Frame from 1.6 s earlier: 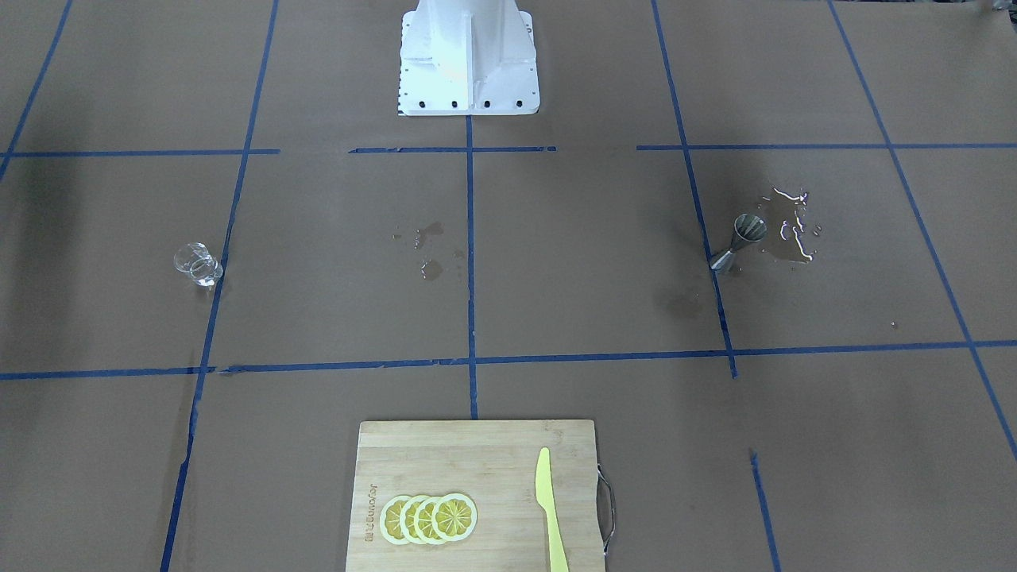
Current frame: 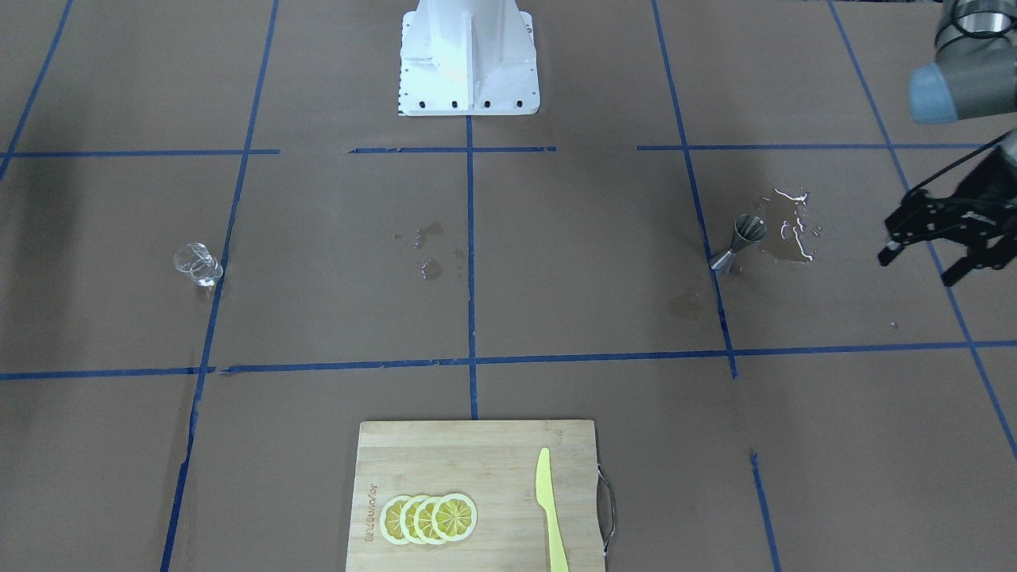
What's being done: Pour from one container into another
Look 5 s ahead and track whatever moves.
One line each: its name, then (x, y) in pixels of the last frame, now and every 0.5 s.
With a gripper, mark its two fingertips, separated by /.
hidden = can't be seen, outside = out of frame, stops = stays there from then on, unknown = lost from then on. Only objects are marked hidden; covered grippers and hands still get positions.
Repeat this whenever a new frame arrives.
robot's left gripper: (949, 282)/(888, 262) (834, 254)/(774, 236) (819, 215)/(756, 204) (793, 202)/(736, 198) (773, 209)/(720, 206) (755, 229)/(704, 228) (748, 243)/(702, 242) (770, 248)/(723, 250) (767, 255)/(720, 257) stops

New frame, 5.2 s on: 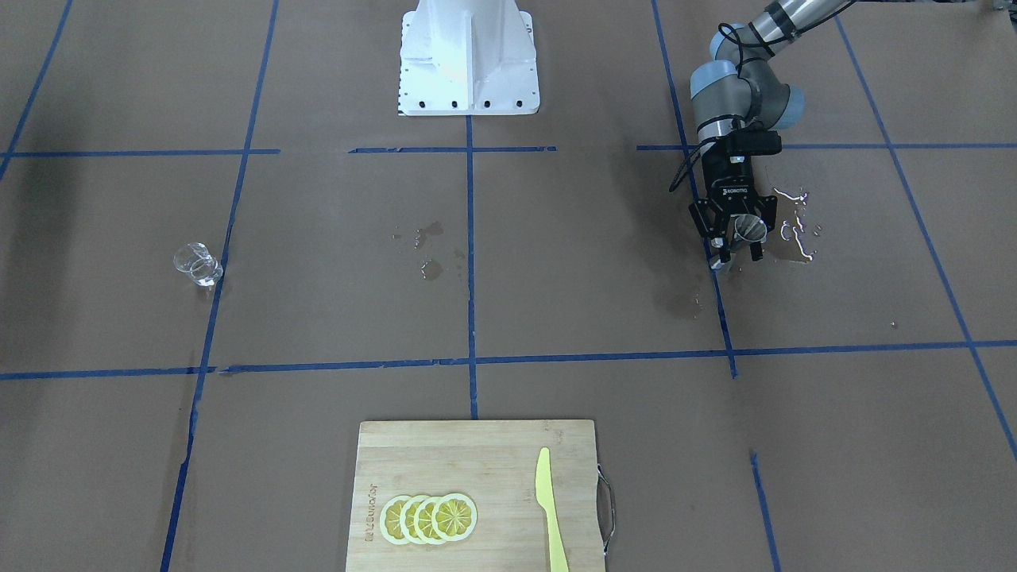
steel jigger: (739, 241) (739, 241) (739, 241) (739, 241) (738, 238) (737, 232) (729, 228) (711, 225) (693, 223) (687, 222) (684, 222)
robot's left gripper: (759, 260)/(725, 262) (753, 262)/(730, 263) (753, 261)/(732, 262) (749, 261)/(731, 262) (747, 262)/(735, 263) (748, 257)/(736, 257) (732, 250)/(719, 250) (704, 248)/(691, 247) (695, 246)/(682, 245) (694, 247)/(681, 246) (685, 246)/(671, 245)
robot's right gripper: outside outside outside outside outside outside outside (62, 248)/outside (127, 220)/(65, 241) (174, 216)/(110, 230) (213, 207)/(150, 215)

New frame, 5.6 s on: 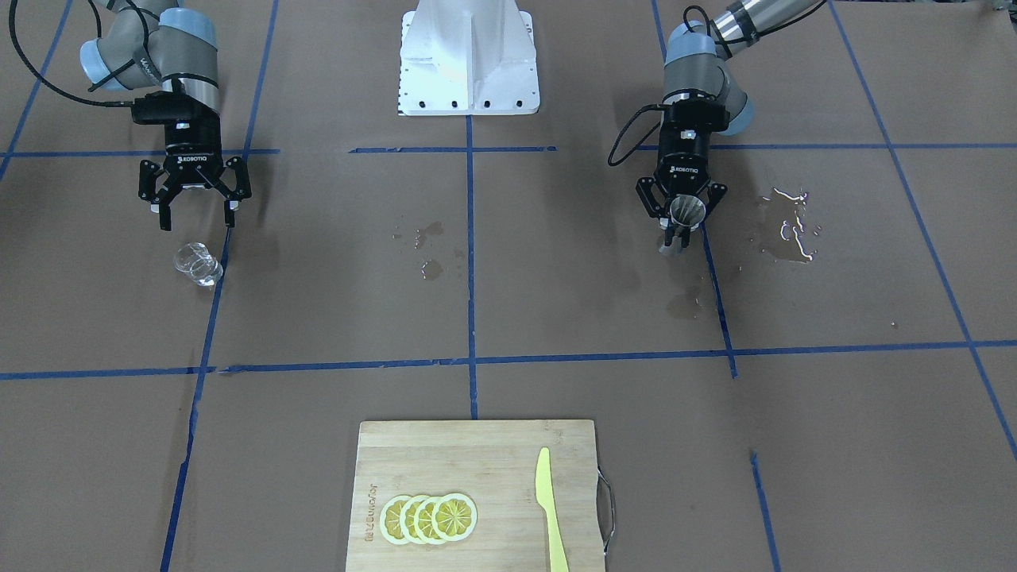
steel jigger: (680, 222) (680, 222) (680, 222) (680, 222) (680, 222) (680, 222) (680, 222) (677, 223) (670, 223) (663, 224) (617, 221)
small clear glass cup: (197, 264) (197, 264) (197, 264) (197, 264) (197, 264) (197, 264) (197, 264) (206, 264) (222, 265) (238, 265) (286, 252)
robot's left gripper: (684, 247)/(670, 246) (683, 247)/(670, 246) (682, 247)/(669, 246) (683, 248)/(670, 246) (684, 248)/(671, 247) (684, 249)/(671, 248) (684, 249)/(671, 248) (684, 249)/(671, 248) (684, 249)/(670, 248) (667, 248)/(654, 246) (597, 242)/(585, 238)
robot's right gripper: (228, 227)/(169, 231) (235, 239)/(178, 241) (228, 248)/(173, 250) (229, 260)/(174, 261) (228, 265)/(175, 265) (226, 268)/(174, 268) (225, 271)/(178, 270) (219, 273)/(179, 273) (214, 279)/(182, 279) (259, 275)/(226, 277) (331, 260)/(297, 265)

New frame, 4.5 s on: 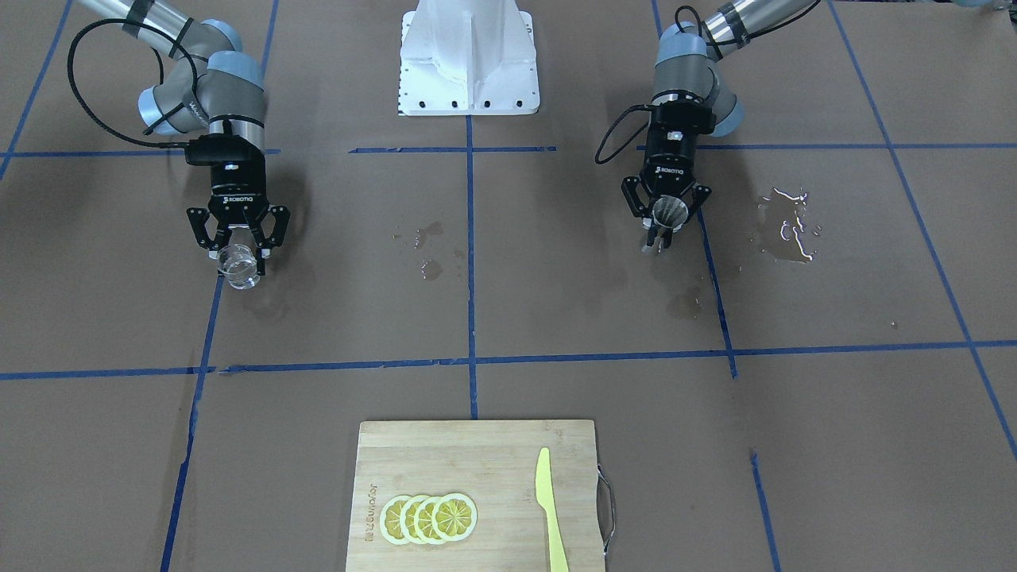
steel jigger: (663, 224) (616, 221) (569, 218) (542, 216) (538, 215) (531, 213) (511, 205) (503, 206) (494, 208) (486, 207) (480, 207)
small clear glass cup: (238, 265) (287, 252) (336, 238) (365, 228) (371, 224) (381, 214) (409, 185) (421, 176) (433, 167) (442, 167) (448, 169)
robot's left gripper: (666, 248)/(653, 246) (596, 242)/(584, 238) (560, 244)/(548, 240) (542, 241)/(530, 236) (545, 243)/(533, 239) (535, 239)/(524, 235) (515, 232)/(504, 227) (493, 234)/(482, 229) (493, 235)/(482, 230) (489, 233)/(478, 228) (481, 234)/(470, 228)
robot's right gripper: (260, 275)/(227, 277) (332, 259)/(299, 264) (378, 238)/(346, 245) (382, 236)/(350, 243) (389, 231)/(357, 239) (405, 217)/(373, 226) (430, 188)/(397, 198) (451, 171)/(418, 182) (451, 171)/(419, 180) (460, 170)/(429, 178) (461, 175)/(430, 182)

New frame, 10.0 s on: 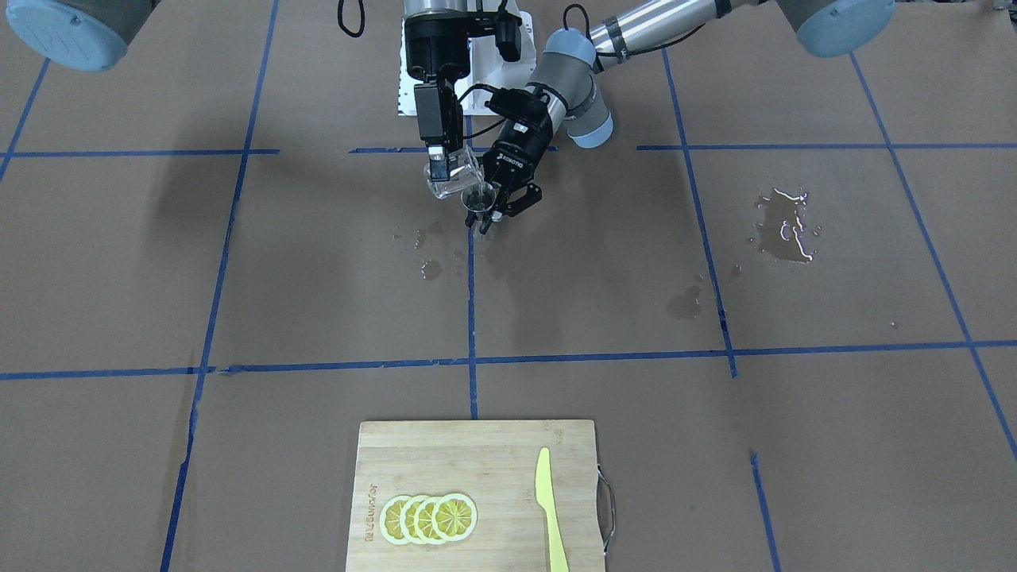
steel jigger: (480, 207) (480, 207) (480, 207) (482, 205) (513, 203) (599, 208) (679, 213) (705, 218) (730, 223) (742, 225) (742, 223)
small clear glass cup: (454, 173) (454, 174) (454, 176) (450, 175) (426, 176) (375, 183) (327, 189) stops
robot's left gripper: (479, 233)/(468, 227) (480, 233)/(469, 228) (480, 233)/(469, 228) (478, 231)/(467, 226) (518, 228)/(505, 223) (599, 231)/(586, 226) (680, 240)/(666, 236) (722, 251)/(709, 247) (731, 252)/(719, 247) (757, 253)/(744, 249) (762, 251)/(749, 248)
robot's right gripper: (450, 181)/(442, 178) (448, 182)/(443, 179) (449, 182)/(445, 179) (454, 184)/(438, 183) (415, 185)/(384, 186) (362, 193)/(325, 194) (343, 199)/(306, 200) stops

